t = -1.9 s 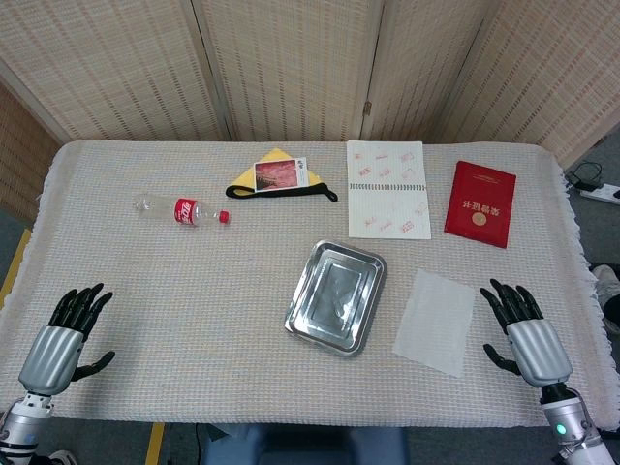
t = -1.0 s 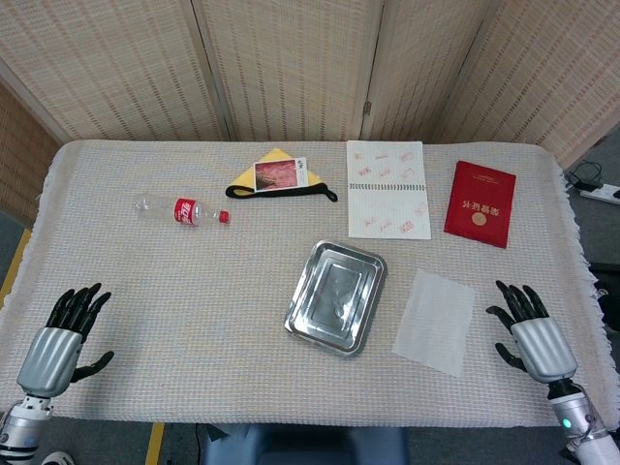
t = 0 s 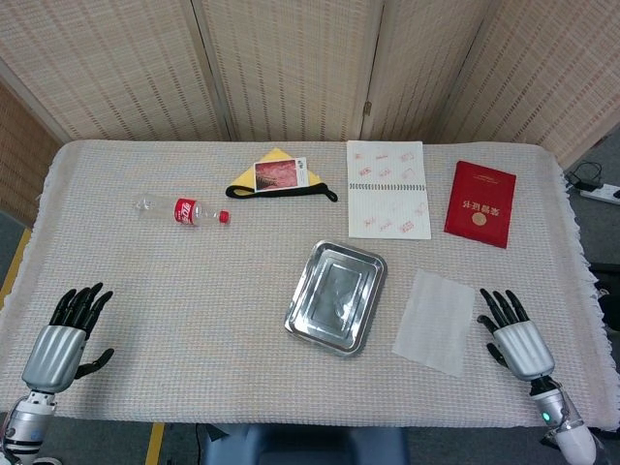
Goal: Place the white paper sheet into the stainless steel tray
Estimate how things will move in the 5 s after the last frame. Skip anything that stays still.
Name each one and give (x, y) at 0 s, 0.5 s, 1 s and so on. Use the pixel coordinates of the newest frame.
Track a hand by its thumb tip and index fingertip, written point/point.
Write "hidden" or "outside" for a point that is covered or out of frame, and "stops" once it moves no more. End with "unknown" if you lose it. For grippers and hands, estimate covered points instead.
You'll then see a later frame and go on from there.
white paper sheet: (436, 323) (435, 322) (433, 321) (425, 320) (425, 309) (407, 287) (358, 257) (340, 286) (345, 298) (340, 299) (335, 298)
left robot hand: (112, 350)/(112, 292) (111, 347)/(111, 291) (109, 346)/(109, 291) (108, 345)/(108, 291) (109, 345)/(108, 291) (108, 344)/(107, 290) (105, 343)/(102, 289) stops
right robot hand: (488, 344)/(478, 320) (473, 339)/(462, 316) (464, 330)/(451, 310) (455, 327)/(447, 320) (458, 315)/(451, 307) (440, 282)/(436, 273) (393, 252)/(387, 242) (373, 282)/(366, 273) (375, 294)/(367, 285) (369, 294)/(355, 280) (366, 297)/(342, 268)

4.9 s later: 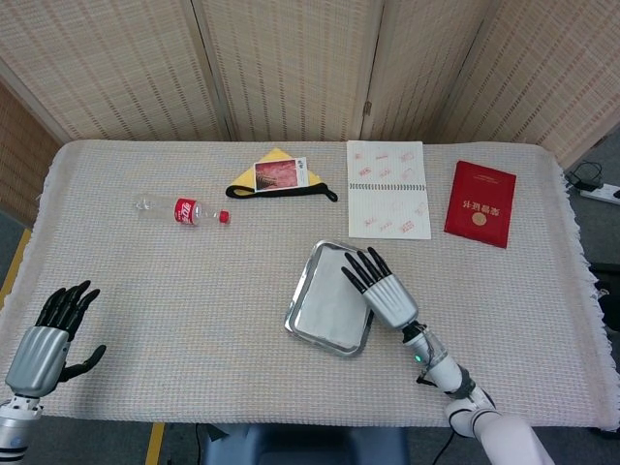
right robot hand: (366, 297)/(342, 268) (366, 296)/(343, 267) (366, 295)/(343, 266) (365, 293)/(342, 266) (363, 293)/(339, 264) (393, 324)/(362, 287) (397, 335)/(373, 306) (390, 332)/(365, 304) (386, 327)/(360, 299) (372, 325)/(345, 296) (369, 325)/(343, 299)

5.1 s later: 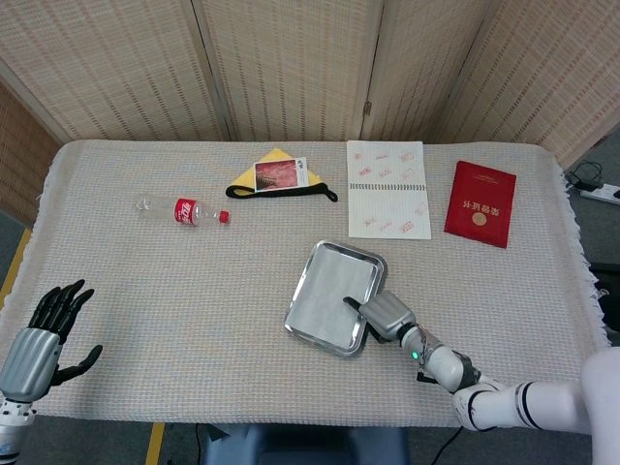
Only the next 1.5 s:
right robot hand: (369, 325)/(344, 299) (372, 323)/(348, 299) (389, 313)/(367, 282) (458, 318)/(447, 274)

